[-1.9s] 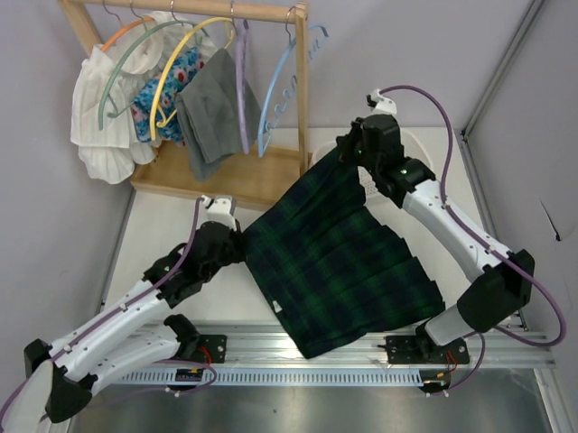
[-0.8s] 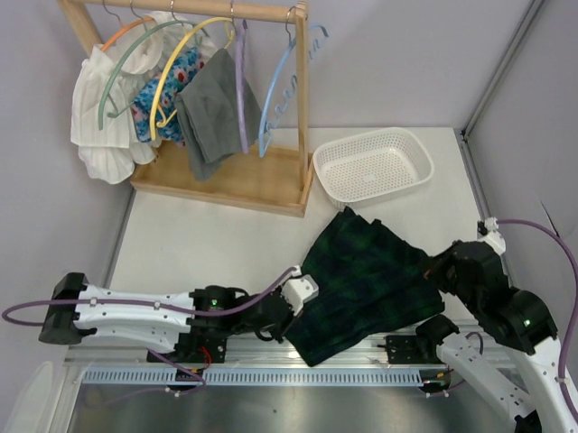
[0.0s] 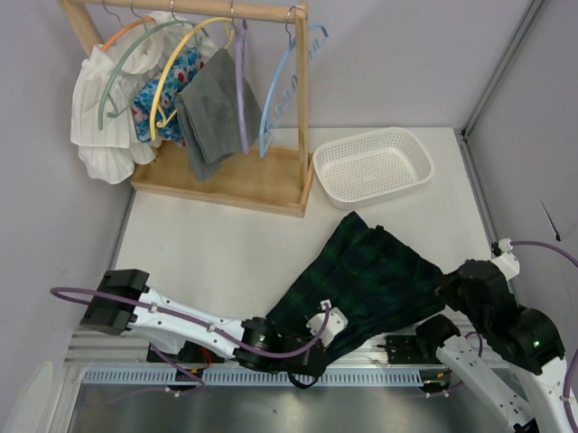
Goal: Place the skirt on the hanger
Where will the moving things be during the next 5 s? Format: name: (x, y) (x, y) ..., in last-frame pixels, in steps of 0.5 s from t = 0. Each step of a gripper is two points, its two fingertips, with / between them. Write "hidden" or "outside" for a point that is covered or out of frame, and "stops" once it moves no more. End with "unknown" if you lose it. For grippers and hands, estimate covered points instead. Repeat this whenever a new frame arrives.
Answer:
dark green plaid skirt: (357, 290) (356, 290) (356, 290) (356, 290) (360, 285) (374, 265) (378, 260) (378, 261) (378, 261) (376, 262) (375, 265)
robot's left gripper: (317, 346)/(317, 346) (306, 321)/(329, 349) (297, 300)/(298, 300) (311, 327)/(311, 327) (319, 301)/(319, 301) (335, 255)/(335, 255) (311, 229)/(328, 237) (296, 262)/(316, 262) (314, 259)/(327, 259) (312, 257)/(312, 257) (300, 291)/(311, 291)
robot's right gripper: (437, 279)/(437, 279) (427, 246)/(455, 264) (377, 267)/(383, 269) (385, 282)/(385, 282) (396, 273)/(396, 273) (411, 270)/(411, 270) (407, 227)/(411, 230) (370, 245)/(375, 247) (380, 241)/(385, 243) (393, 240)/(398, 243) (399, 254)/(405, 257)

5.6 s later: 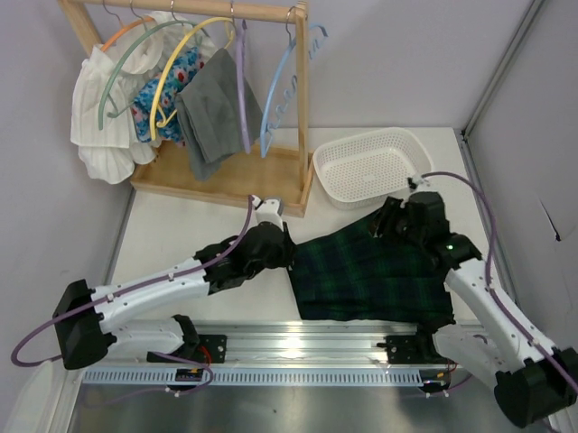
purple plastic hanger: (242, 83) (242, 83) (242, 83) (242, 83) (242, 83) (239, 83) (233, 83) (225, 84) (222, 127) (221, 189) (228, 227)
robot's left gripper: (293, 248)/(296, 248) (270, 220)/(284, 223) (220, 137)/(249, 136) (224, 82)/(249, 81) (232, 82)/(256, 81) (231, 106)/(252, 106) (228, 95)/(231, 95) (222, 94)/(225, 94) (208, 134)/(211, 135) (203, 217)/(206, 217) (219, 261)/(221, 261)
robot's right gripper: (366, 226)/(379, 229) (326, 263)/(328, 264) (332, 239)/(340, 240) (336, 217)/(351, 218) (349, 221)/(366, 223) (351, 222)/(368, 224) (351, 224)/(368, 227) (349, 226)/(366, 228) (349, 227)/(365, 229) (333, 256)/(352, 257) (307, 283)/(337, 276)

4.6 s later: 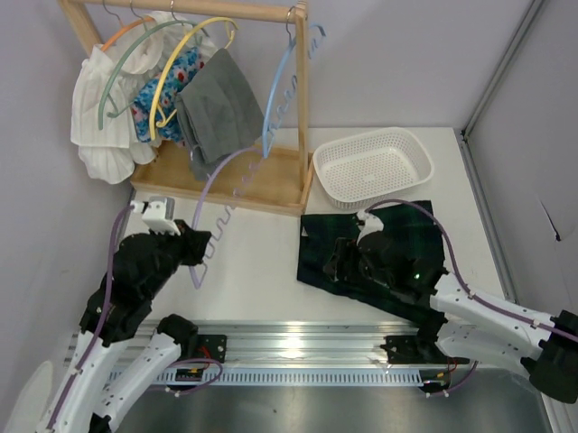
dark green plaid skirt: (376, 259) (376, 259) (376, 259) (376, 259) (379, 257) (391, 255) (387, 256) (380, 260) (370, 265) (362, 271) (359, 273)
purple plastic hanger: (220, 208) (231, 234) (237, 235) (237, 234) (245, 240) (272, 244) (278, 244) (289, 250) (302, 258) (298, 263) (294, 264)
robot's left gripper: (206, 231)/(209, 231) (218, 259)/(220, 259) (223, 258)/(225, 258) (224, 256)/(226, 256) (232, 258)/(234, 258) (257, 264)/(259, 264) (261, 261)/(264, 261) (283, 274)/(285, 275) (296, 283)/(299, 283) (292, 288)/(295, 288) (287, 291)/(290, 291)
robot's right gripper: (325, 267)/(346, 266) (301, 281)/(331, 270) (308, 281)/(331, 258) (308, 297)/(324, 270) (320, 269)/(321, 269) (347, 260)/(347, 259) (347, 261)/(348, 261) (335, 262)/(336, 262) (314, 276)/(314, 275) (291, 284)/(292, 283) (301, 273)/(321, 262)

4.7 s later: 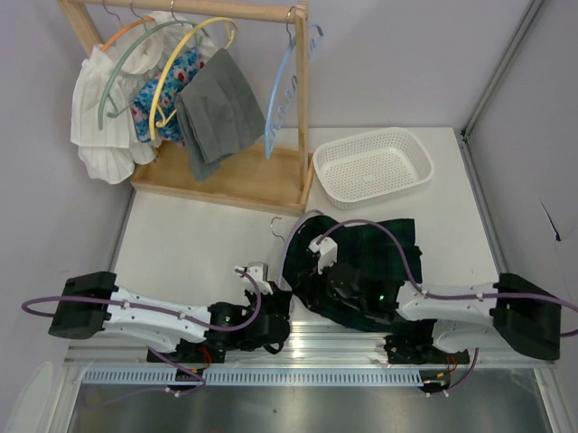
robot's right gripper: (292, 290)/(310, 276) (333, 250)/(359, 249) (346, 254)/(372, 255) (325, 257)/(342, 252) (305, 275)/(307, 273) (308, 269)/(323, 260) (337, 267)/(359, 263) (330, 262)/(333, 261) (308, 269)/(308, 269) (292, 284)/(292, 284) (290, 281)/(290, 281)

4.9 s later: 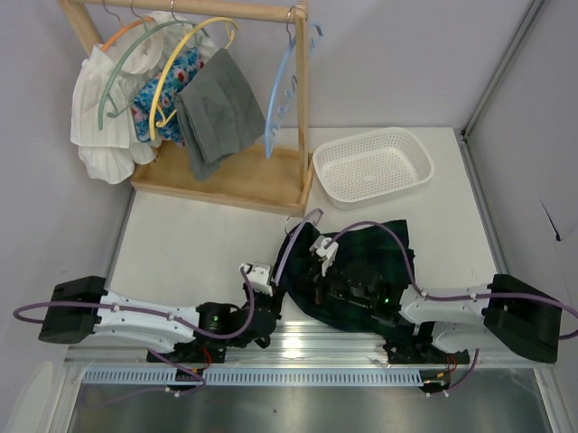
purple plastic hanger: (291, 260) (291, 262) (294, 263) (297, 263) (298, 263) (303, 266) (307, 266) (308, 266) (309, 266) (311, 265) (314, 266)
robot's left gripper: (282, 286)/(284, 287) (282, 291)/(285, 292) (288, 292)/(290, 292) (289, 295)/(292, 295) (290, 294)/(293, 295) (281, 291)/(301, 297) (259, 272)/(275, 272) (275, 261)/(292, 262) (289, 249)/(305, 250) (293, 250)/(306, 251) (298, 251)/(298, 251)
robot's right gripper: (291, 281)/(291, 281) (278, 281)/(278, 281) (290, 276)/(304, 271) (290, 262)/(309, 259) (291, 260)/(294, 260) (294, 259)/(296, 259) (305, 259)/(308, 259) (306, 259)/(309, 259) stops

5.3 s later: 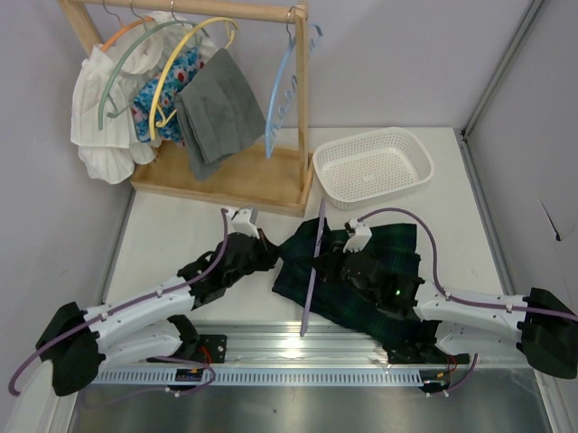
dark green plaid skirt: (353, 280) (343, 280) (342, 280) (346, 280) (346, 280) (348, 280) (346, 280) (337, 280) stops
purple plastic hanger: (315, 266) (318, 264) (320, 264) (320, 266) (320, 266) (320, 266) (321, 266) (332, 267) (336, 268) stops
robot's left gripper: (281, 249)/(281, 249) (260, 268)/(260, 268) (250, 279)/(260, 277) (254, 269)/(278, 268) (262, 280)/(287, 278) (277, 286)/(298, 284) (285, 286)/(285, 286) (258, 287)/(258, 287) (259, 283)/(284, 283) (270, 306)/(296, 299) (292, 317)/(314, 300)
robot's right gripper: (313, 259)/(316, 259) (323, 261)/(326, 261) (325, 261)/(327, 261) (323, 261)/(326, 261) (323, 261)/(325, 261) (323, 261)/(326, 261) (325, 261)/(328, 261) (345, 261)/(347, 261) stops

